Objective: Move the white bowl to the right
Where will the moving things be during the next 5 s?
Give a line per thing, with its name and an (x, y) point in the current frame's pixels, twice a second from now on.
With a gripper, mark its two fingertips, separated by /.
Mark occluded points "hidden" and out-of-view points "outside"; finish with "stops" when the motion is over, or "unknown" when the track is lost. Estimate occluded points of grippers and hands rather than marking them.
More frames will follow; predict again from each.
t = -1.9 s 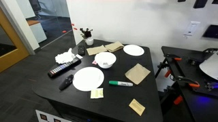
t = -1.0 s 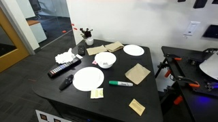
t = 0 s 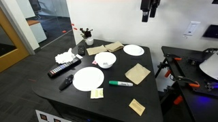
gripper: (151, 18)/(145, 21) (135, 27)/(126, 31) (135, 36)/(125, 40) (134, 36)/(124, 41) (131, 42)/(120, 45) (127, 46)/(116, 47) (124, 49)/(113, 51) (122, 53)/(112, 54) (122, 55)/(112, 56) (122, 55)/(112, 56) (121, 56)/(111, 58)

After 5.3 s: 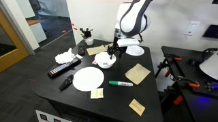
white bowl: (105, 60) (106, 60) (105, 59) (109, 57) (115, 56) (121, 57) (126, 56) (129, 56) stops
gripper: (120, 57)/(111, 59) (115, 59)/(112, 60) (113, 59)/(112, 59) (117, 57)/(116, 57) (123, 57)/(122, 57) (130, 57)/(129, 57) (134, 56)/(133, 56) (138, 58)/(135, 58) (143, 58)/(133, 59) (144, 55)/(132, 56) (143, 49)/(132, 51)

